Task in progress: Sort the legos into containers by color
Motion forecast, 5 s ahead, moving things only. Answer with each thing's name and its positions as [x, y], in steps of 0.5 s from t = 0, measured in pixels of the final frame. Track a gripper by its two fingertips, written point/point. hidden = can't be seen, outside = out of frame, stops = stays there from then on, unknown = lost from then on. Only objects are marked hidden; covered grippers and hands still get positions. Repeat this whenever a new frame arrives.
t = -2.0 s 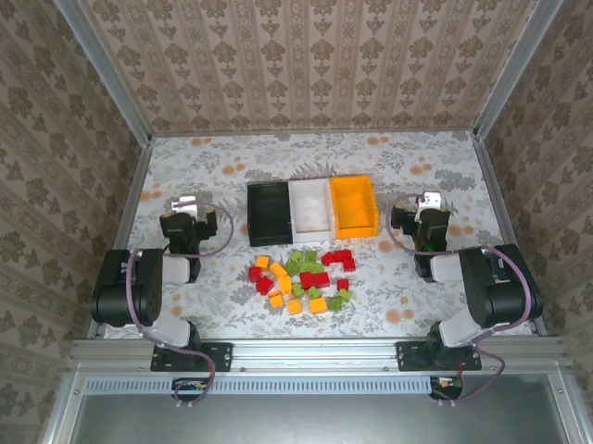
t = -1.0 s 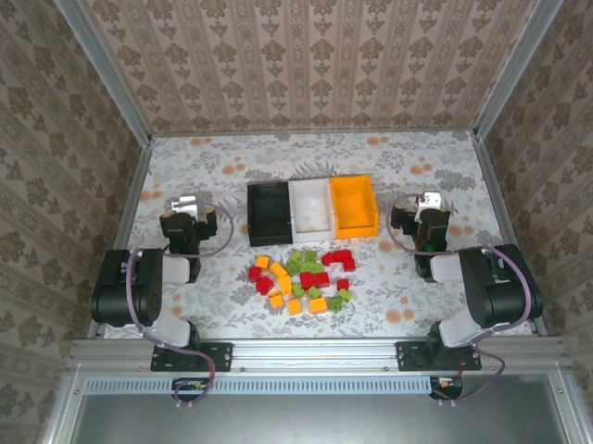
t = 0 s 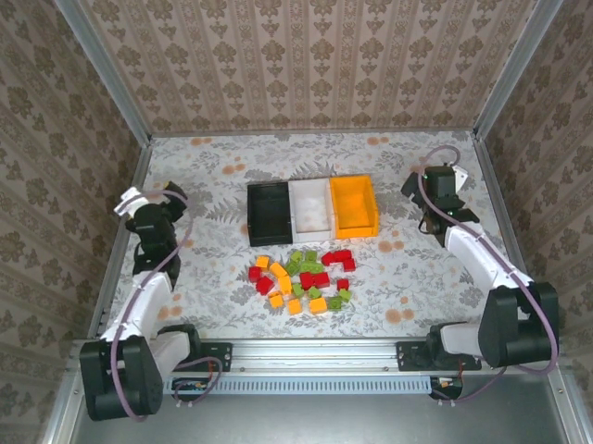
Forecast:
red lego brick: [343, 284] [343, 284] hidden hidden hidden hidden hidden [345, 201] stops
robot's left gripper: [140, 208]/[166, 186] [176, 216]/[193, 196] [206, 250]/[227, 236] [207, 255]/[229, 241] [212, 253]/[236, 238] [214, 257]/[238, 245] [220, 264]/[243, 254] [238, 271]/[262, 269] [244, 268]/[260, 268] [248, 271]/[257, 271] [302, 225]/[311, 227]
robot's right gripper: [415, 182]/[444, 200] [365, 243]/[394, 251] [338, 281]/[361, 280] [336, 283]/[352, 281] [337, 271]/[348, 269] [345, 205]/[356, 206] [336, 199]/[361, 203] [341, 212]/[366, 216] [344, 208]/[370, 213] [346, 207]/[373, 212] [365, 222]/[392, 230]

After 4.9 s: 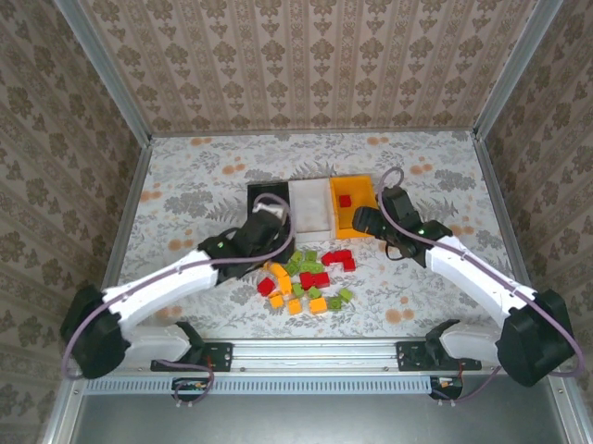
green lego brick: [346, 295] [346, 295] [346, 295] hidden hidden hidden hidden hidden [318, 216] hidden hidden
robot's left gripper: [280, 242]/[289, 243] [345, 198]/[353, 200] [337, 194]/[359, 197] [292, 226]/[322, 231] [262, 246]/[293, 248] [259, 247]/[290, 249] [246, 252]/[277, 252] [232, 265]/[263, 263] [233, 270]/[263, 269] [244, 263]/[268, 265] [251, 259]/[265, 260]
robot's right gripper: [360, 216]/[387, 224] [374, 233]/[400, 241] [367, 242]/[394, 248] [341, 280]/[362, 276] [341, 290]/[358, 286] [350, 293]/[365, 291] [340, 271]/[350, 270] [308, 214]/[318, 214] [301, 204]/[324, 205] [314, 213]/[340, 215] [326, 220]/[352, 222]

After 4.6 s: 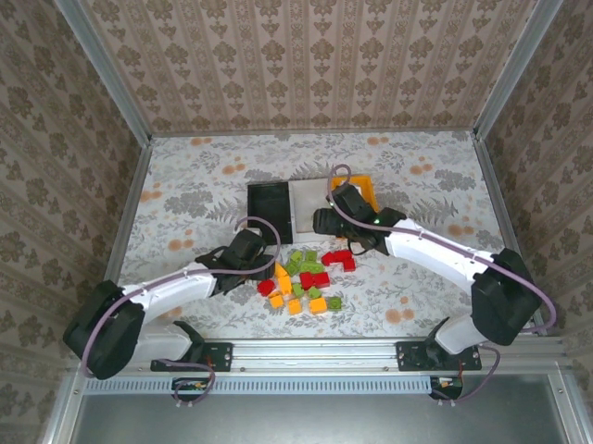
red lego brick: [266, 287] [266, 287] [266, 287] [266, 287] [266, 287] hidden hidden hidden hidden hidden [363, 216]
robot's left gripper: [246, 261]/[268, 263] [254, 257]/[263, 258] [263, 220]/[272, 220] [256, 211]/[280, 209] [244, 270]/[271, 269] [251, 284]/[275, 284] [256, 284]/[268, 284] [287, 241]/[297, 242] [341, 192]/[352, 193] [323, 192]/[349, 195] [258, 239]/[288, 240]
robot's right gripper: [320, 220]/[345, 222] [329, 220]/[355, 223] [339, 232]/[364, 235] [348, 243]/[375, 246] [349, 245]/[376, 247] [349, 245]/[376, 247] [350, 243]/[377, 246] [359, 244]/[386, 248] [368, 249]/[394, 254] [352, 263]/[377, 264] [341, 267]/[362, 265]

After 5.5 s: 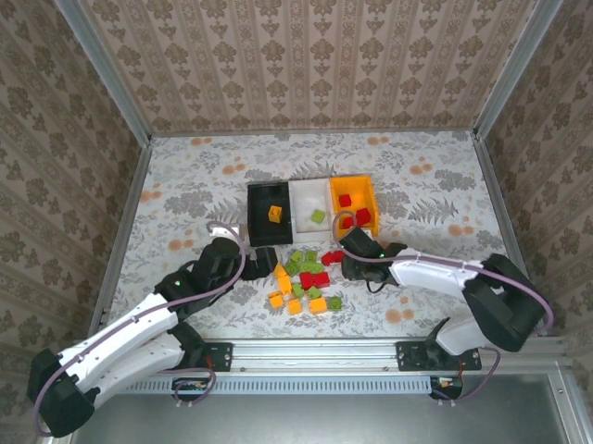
orange lego brick: [279, 270] [279, 270] [279, 270] hidden hidden hidden hidden hidden [269, 216] hidden [265, 228]
robot's left gripper: [241, 254]/[271, 252] [237, 261]/[267, 257] [236, 263]/[265, 259] [255, 263]/[281, 263] [268, 265]/[285, 265] [261, 272]/[276, 272] [262, 270]/[272, 270] [265, 215]/[275, 214] [262, 206]/[279, 205] [264, 207]/[296, 208] [244, 250]/[275, 248]
robot's right gripper: [348, 266]/[357, 265] [346, 224]/[356, 225] [340, 202]/[363, 205] [337, 220]/[363, 222] [345, 223]/[371, 226] [346, 227]/[372, 230] [347, 227]/[373, 229] [350, 231]/[376, 234] [348, 253]/[374, 255] [334, 272]/[361, 270] [315, 281]/[342, 276]

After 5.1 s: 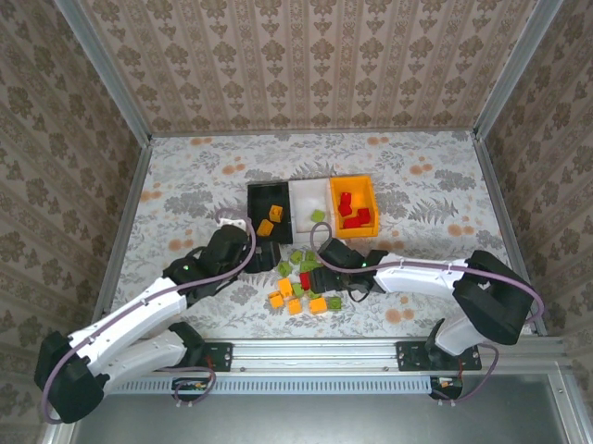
robot's left gripper: [242, 251]/[274, 249] [240, 254]/[271, 252] [238, 255]/[270, 252] [240, 258]/[271, 255] [243, 261]/[273, 259] [258, 275]/[285, 279] [259, 292]/[282, 298] [252, 294]/[278, 298] [254, 296]/[268, 298] [256, 274]/[266, 274] [256, 215]/[269, 214]
robot's right gripper: [316, 280]/[342, 275] [322, 275]/[347, 272] [327, 274]/[340, 271] [342, 220]/[356, 221] [342, 199]/[364, 203] [339, 213]/[365, 216] [346, 235]/[372, 238] stops

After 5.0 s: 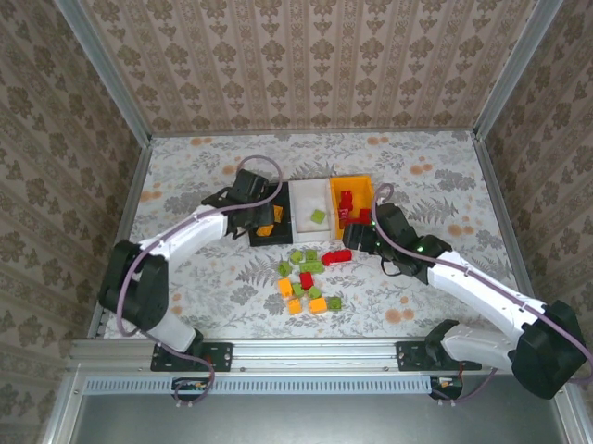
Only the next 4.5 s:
robot's left gripper: [256, 215]/[268, 214] [264, 221]/[291, 223] [272, 290]/[297, 299] [276, 302]/[299, 313] [277, 302]/[296, 311] [277, 301]/[298, 313] [289, 293]/[310, 305] [285, 300]/[300, 308] [286, 300]/[297, 306] [280, 270]/[290, 274]

